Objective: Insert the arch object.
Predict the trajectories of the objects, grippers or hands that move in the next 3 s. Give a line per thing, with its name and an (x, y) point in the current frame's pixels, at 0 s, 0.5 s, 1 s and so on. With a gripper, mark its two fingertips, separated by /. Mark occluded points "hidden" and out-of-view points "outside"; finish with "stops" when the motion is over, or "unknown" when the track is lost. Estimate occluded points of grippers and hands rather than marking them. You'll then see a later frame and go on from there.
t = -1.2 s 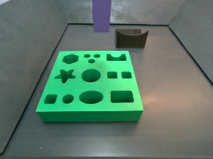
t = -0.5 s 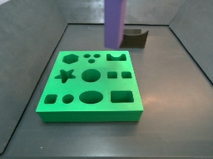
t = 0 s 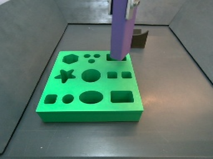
purple arch block: (123, 28) (125, 29) (126, 30) (121, 32) (118, 35) (119, 41) (121, 47)
gripper: (127, 16)/(113, 13) (125, 20)/(115, 16) (123, 21)/(117, 16) (118, 22)/(117, 17) (107, 23)/(108, 18) (114, 33)/(114, 28) (112, 42)/(113, 36)

